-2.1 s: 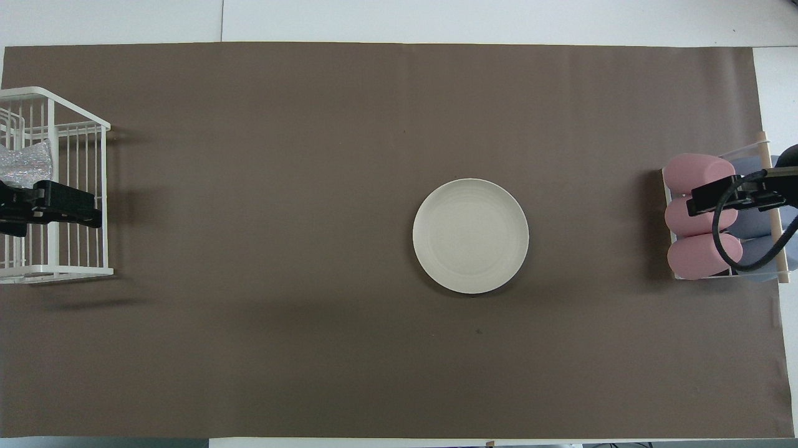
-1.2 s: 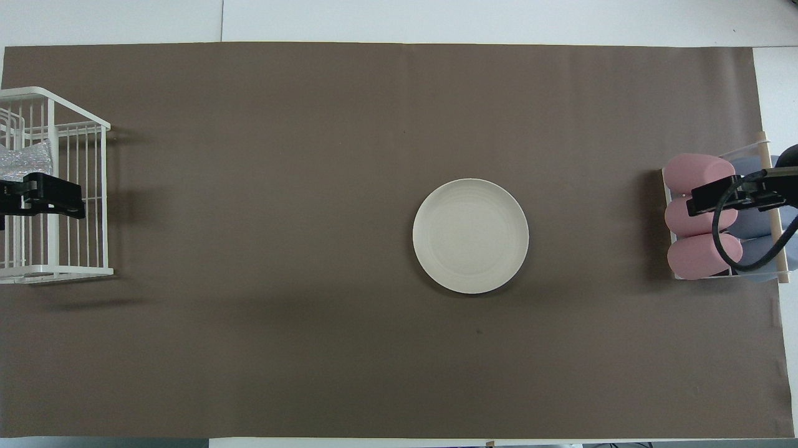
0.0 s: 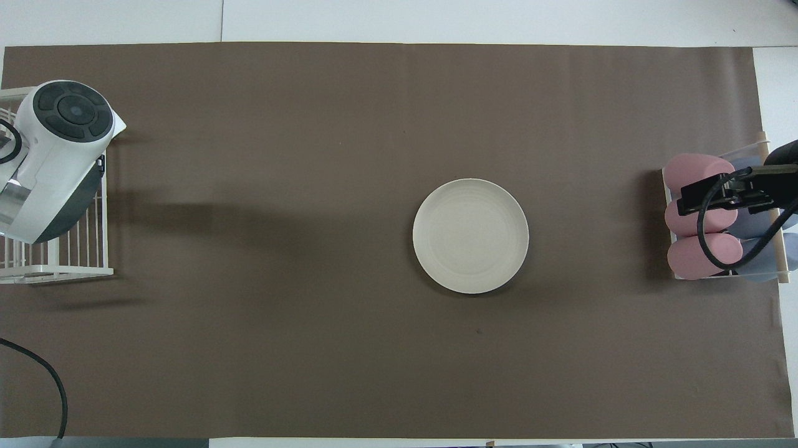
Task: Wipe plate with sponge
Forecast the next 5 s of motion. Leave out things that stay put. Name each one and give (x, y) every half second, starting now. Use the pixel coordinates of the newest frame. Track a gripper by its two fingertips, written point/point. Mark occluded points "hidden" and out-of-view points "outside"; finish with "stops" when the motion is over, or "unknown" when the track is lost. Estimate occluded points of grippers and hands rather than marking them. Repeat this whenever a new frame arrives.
silver mesh sponge: hidden hidden hidden (26, 173) (126, 183) (204, 185) (286, 232) (319, 252) (326, 257) stops
robot's left gripper: (70, 173)/(1, 168) (54, 169)/(7, 166) (31, 165)/(28, 165) (32, 158)/(29, 158) (126, 166)/(124, 167) (183, 170)/(182, 172) (262, 224)/(262, 225) (297, 246)/(297, 247) (304, 251)/(304, 252) stops
robot's right gripper: (749, 205)/(682, 207) (746, 208)/(679, 204) (727, 214)/(656, 204) (676, 223)/(605, 199) (609, 240)/(547, 200) (550, 235)/(500, 185) (454, 255)/(416, 198) (393, 273)/(367, 212) (360, 294)/(344, 231) (349, 293)/(335, 232) (341, 280)/(335, 243)

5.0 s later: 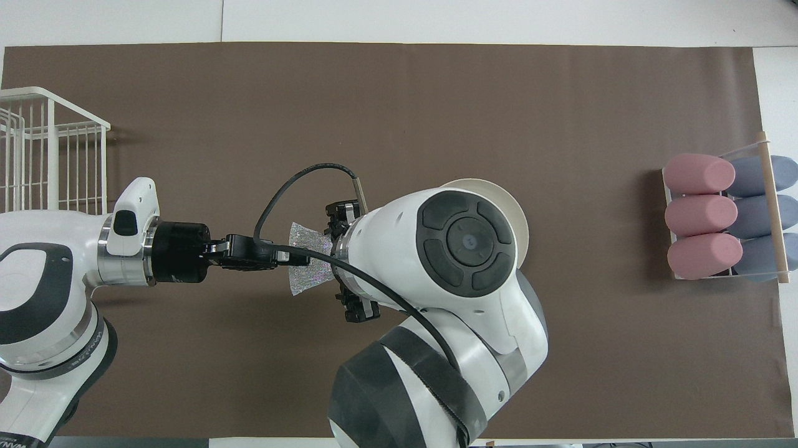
silver mesh sponge: (327, 259) (328, 265) (354, 263) (405, 247) (442, 252) (451, 260) (470, 250) (481, 243) (448, 255) (451, 252) (467, 244)
robot's left gripper: (304, 255)/(304, 256) (307, 260)/(307, 261) (298, 263)/(295, 271) (259, 238)/(242, 256) (220, 216)/(188, 237) (186, 222)/(135, 232) (141, 221)/(79, 227) (115, 199)/(48, 205) (116, 192)/(49, 198) stops
robot's right gripper: (341, 280)/(335, 243) (340, 267)/(338, 258) (366, 261)/(364, 254) (425, 232)/(422, 227) (453, 248)/(451, 243) (456, 258)/(454, 253) (484, 239)/(481, 235) (491, 236)/(488, 232) (455, 250)/(453, 246) (441, 254)/(439, 249) (478, 232)/(475, 228)

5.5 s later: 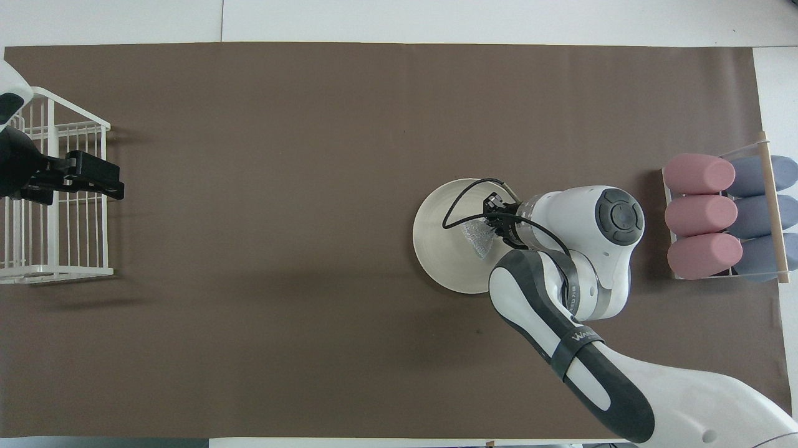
silver mesh sponge: (484, 235) (463, 243) (431, 257) (419, 253) (410, 251) (401, 244) (396, 231) (382, 225) stops
robot's left gripper: (116, 191)/(49, 197) (117, 192)/(51, 198) (119, 192)/(53, 199) (128, 194)/(64, 201) (159, 191)/(129, 214) (218, 211)/(216, 232) (326, 223)/(316, 236) (352, 222)/(337, 229) (362, 223)/(353, 226) (363, 226)/(362, 227) (363, 226)/(362, 227)
robot's right gripper: (489, 227)/(486, 223) (464, 239)/(462, 235) (435, 254)/(433, 250) (430, 247)/(427, 242) (420, 249)/(418, 242) (414, 239)/(412, 232) (401, 225)/(400, 219) (392, 228)/(391, 221) (392, 228)/(391, 221) (392, 228)/(391, 221) (405, 234)/(397, 198)

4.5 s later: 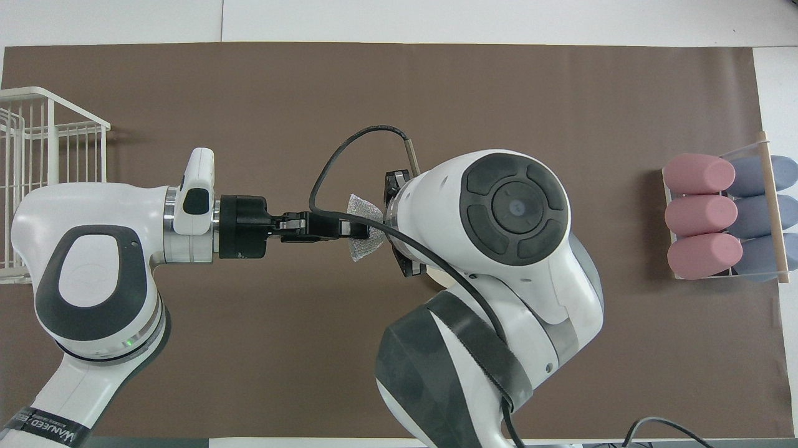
silver mesh sponge: (382, 227) (381, 227) (341, 235) (270, 248) (191, 261) hidden hidden hidden (31, 181) stops
robot's left gripper: (363, 226)/(362, 227) (362, 226)/(362, 227) (324, 234)/(323, 234) (267, 242)/(265, 243) (200, 255)/(197, 255) (107, 224)/(104, 224) (44, 182)/(41, 181) (24, 177)/(21, 176) (46, 178)/(43, 177) (54, 178)/(50, 177) (73, 181)/(24, 171)
robot's right gripper: (392, 228)/(391, 221) (408, 234)/(399, 195) (512, 236)/(469, 189) (598, 213)/(542, 181) (658, 217)/(596, 204) (700, 211)/(635, 215) (726, 197)/(661, 206) (746, 195)/(680, 200) (762, 190)/(695, 195) (760, 187)/(694, 193) (745, 186)/(681, 192)

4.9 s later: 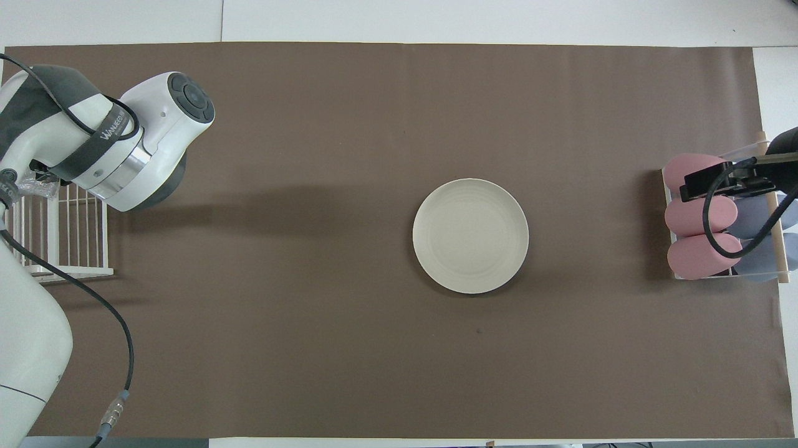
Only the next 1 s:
robot's left gripper: (65, 181)/(30, 174) (81, 172)/(13, 161) (79, 157)/(1, 162)

